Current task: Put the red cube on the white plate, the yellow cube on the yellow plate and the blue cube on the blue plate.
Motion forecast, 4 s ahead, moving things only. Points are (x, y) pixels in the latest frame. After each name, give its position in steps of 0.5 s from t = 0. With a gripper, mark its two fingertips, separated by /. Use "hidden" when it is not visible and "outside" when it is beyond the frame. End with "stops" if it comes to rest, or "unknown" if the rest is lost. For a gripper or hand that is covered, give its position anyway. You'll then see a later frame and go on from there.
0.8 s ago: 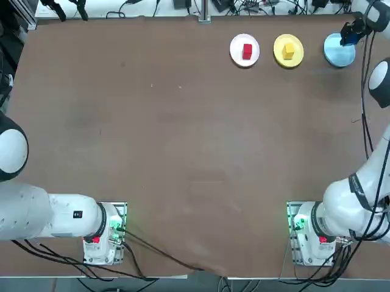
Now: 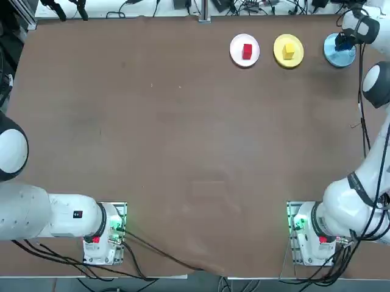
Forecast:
right gripper: (336, 49)/(347, 48) (333, 54)/(345, 52) (332, 54)/(349, 52) (336, 47)/(352, 47) (344, 34)/(362, 33) (342, 23)/(362, 23) (330, 16)/(350, 16) (323, 18)/(344, 17) (319, 23)/(340, 21)

